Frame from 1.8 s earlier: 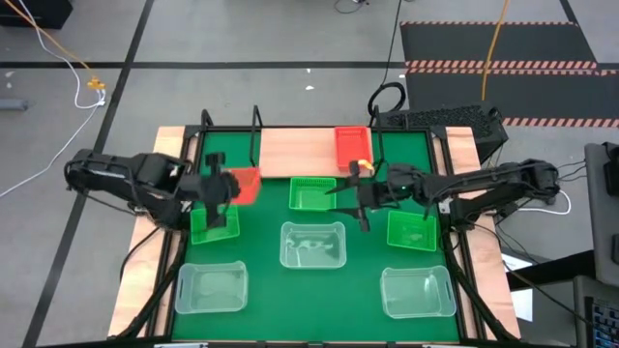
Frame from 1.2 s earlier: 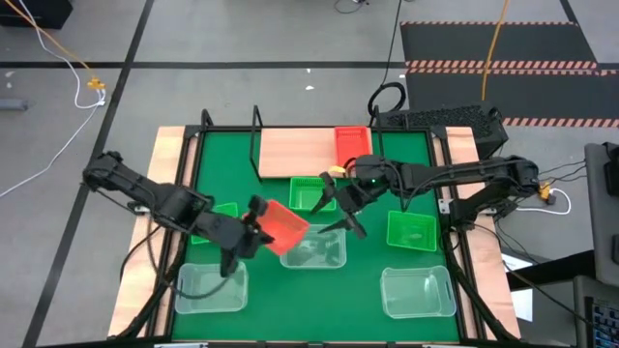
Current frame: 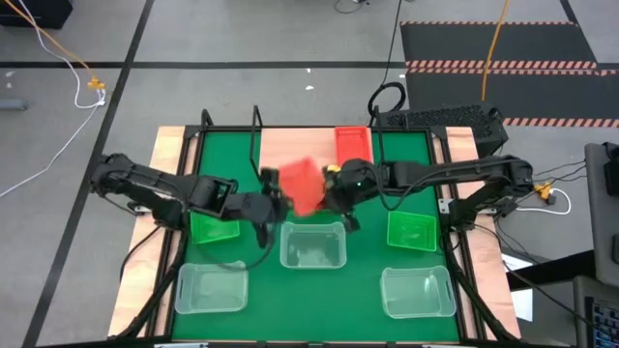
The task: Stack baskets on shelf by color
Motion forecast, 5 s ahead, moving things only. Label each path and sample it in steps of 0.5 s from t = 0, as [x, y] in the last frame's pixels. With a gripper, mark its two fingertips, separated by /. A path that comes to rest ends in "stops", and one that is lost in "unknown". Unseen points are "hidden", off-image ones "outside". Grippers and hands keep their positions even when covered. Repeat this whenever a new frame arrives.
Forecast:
red basket: [302, 187] [331, 149] [349, 132] [358, 130] [352, 137] [351, 142] [350, 146] [351, 140] stops
robot's left gripper: [293, 199]/[293, 205] [284, 181]/[286, 193] [283, 177]/[286, 185] [287, 159]/[291, 167] [283, 148]/[287, 155] [279, 141]/[284, 148] [279, 141]/[283, 148] [277, 147]/[282, 153] [281, 151]/[285, 158] [284, 149]/[287, 157] [287, 150]/[290, 158]
robot's right gripper: [315, 205]/[315, 205] [339, 160]/[339, 159] [352, 154]/[352, 154] [354, 151]/[354, 151] [351, 155]/[351, 155] [351, 161]/[351, 161] [352, 158]/[352, 152] [351, 156]/[353, 148] [374, 210]/[372, 202] [401, 226]/[398, 218] [410, 220]/[408, 212]

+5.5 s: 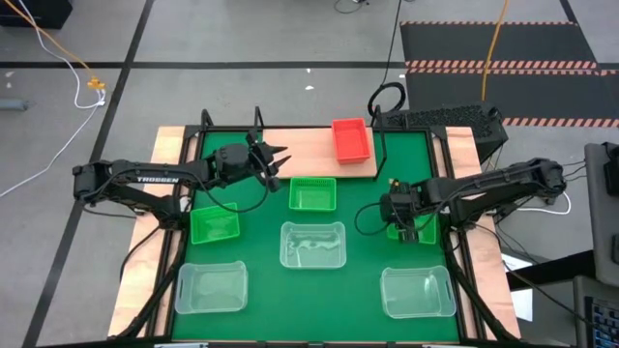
clear plastic basket: [312, 246] [312, 246] [312, 246] [312, 246] [310, 220] [305, 176] [301, 132] [305, 122] [314, 135] [318, 140] [317, 142]
robot's left gripper: [287, 148]/[291, 156] [287, 148]/[291, 156] [289, 155]/[292, 163] [290, 158]/[293, 166] [291, 162]/[293, 170] [269, 147]/[273, 155] [256, 147]/[261, 155] stops
robot's right gripper: [391, 221]/[390, 213] [364, 226]/[362, 218] [351, 230]/[344, 224] [348, 228]/[341, 224] [341, 242]/[336, 240] [332, 236]/[332, 236] [308, 145]/[308, 145] [311, 158]/[311, 158] [320, 165]/[320, 165] stops

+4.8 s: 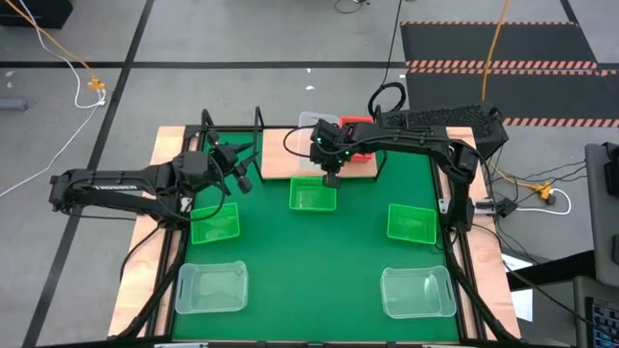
clear plastic basket: [418, 292] [418, 292] [418, 292] [418, 292] [418, 292] [418, 292] [422, 296] [424, 304] stops
robot's left gripper: [254, 144]/[259, 151] [254, 144]/[259, 151] [252, 165]/[257, 172] [267, 197]/[268, 206] [290, 174]/[291, 182] [298, 196]/[300, 202] [301, 210]/[304, 216] [303, 206]/[305, 212] [303, 195]/[306, 200] stops
robot's right gripper: [321, 167]/[321, 167] [316, 162]/[317, 157] [329, 191]/[329, 185] [361, 242]/[361, 239] [361, 239]/[361, 235] [443, 286]/[440, 283] [457, 280]/[448, 276] [437, 273]/[427, 267] [421, 260]/[416, 249] [403, 276]/[405, 267] [408, 294]/[414, 293]

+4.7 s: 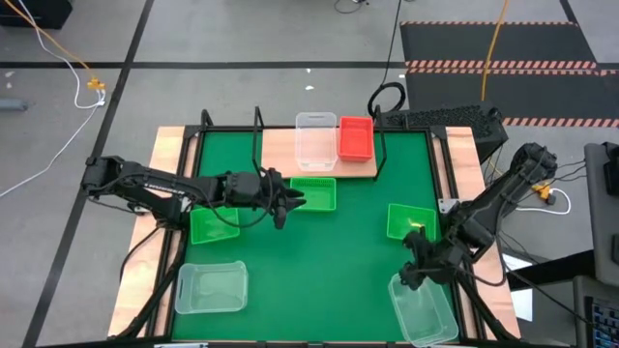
clear plastic basket: [424, 308] [424, 308] [424, 308] [424, 308] [424, 308] [424, 308] [424, 308] [422, 307] [380, 261] [355, 203] [358, 159]
robot's left gripper: [304, 194]/[306, 201] [304, 204]/[304, 211] [294, 211]/[293, 218] [294, 204]/[294, 211] [294, 200]/[296, 207] [295, 199]/[297, 205] [295, 201]/[297, 206] [295, 199]/[298, 204] [293, 190]/[295, 196] [280, 139]/[287, 149] [307, 128]/[321, 148]
robot's right gripper: [402, 279]/[406, 275] [403, 294]/[408, 293] [393, 304]/[398, 303] [410, 307]/[411, 305] [406, 274]/[406, 272] [412, 273]/[408, 264] [406, 278]/[401, 269] [402, 274]/[400, 268] [375, 253]/[375, 253] [400, 147]/[400, 147] [399, 126]/[399, 126]

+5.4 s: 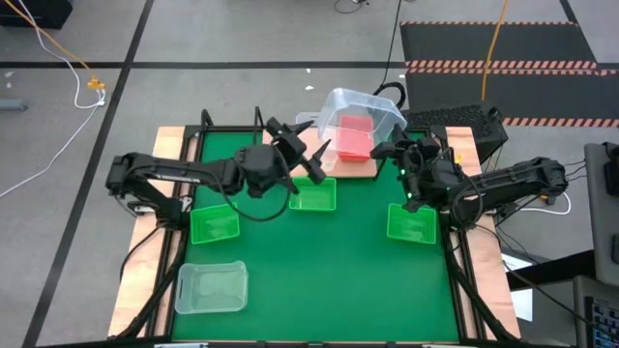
clear plastic basket: [361, 124] [350, 122] [338, 121] [324, 126] [327, 159] [309, 165] [315, 172] [320, 147] [324, 123] [321, 119] [312, 130]
robot's left gripper: [313, 122]/[330, 139] [318, 118]/[323, 123] [303, 110]/[303, 110] [290, 103]/[290, 103] [305, 128]/[305, 128] [286, 133]/[286, 133] [288, 147]/[288, 147] [292, 150]/[293, 151] [263, 110]/[270, 119] [257, 116]/[265, 126] [253, 123]/[262, 133]
robot's right gripper: [398, 126]/[398, 126] [393, 127]/[393, 127] [368, 142]/[375, 137] [369, 155]/[377, 141] [338, 199]/[339, 181] [324, 207]/[320, 195] [332, 200]/[329, 192] [328, 198]/[328, 198] [319, 157]/[319, 157] [315, 149]/[315, 149] [312, 157]/[312, 157]

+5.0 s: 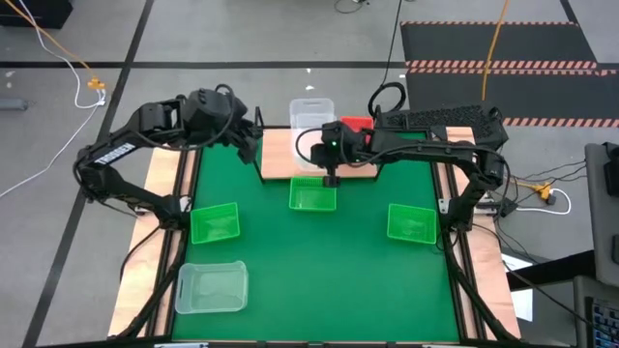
robot's left gripper: [253, 123]/[262, 133] [251, 122]/[260, 132] [252, 121]/[261, 131] [252, 121]/[261, 131] [250, 122]/[260, 132] [236, 152]/[245, 162] [242, 234]/[253, 240] [212, 298]/[225, 302] [176, 269]/[190, 273] [178, 274]/[191, 278] [189, 282]/[191, 282]
robot's right gripper: [312, 157]/[312, 157] [313, 156]/[313, 156] [318, 162]/[318, 162] [319, 158]/[319, 155] [324, 152]/[325, 146] [315, 187]/[316, 178] [311, 188]/[312, 180] [311, 199]/[312, 190] [313, 213]/[313, 205] [315, 227]/[314, 218] [315, 222]/[314, 214]

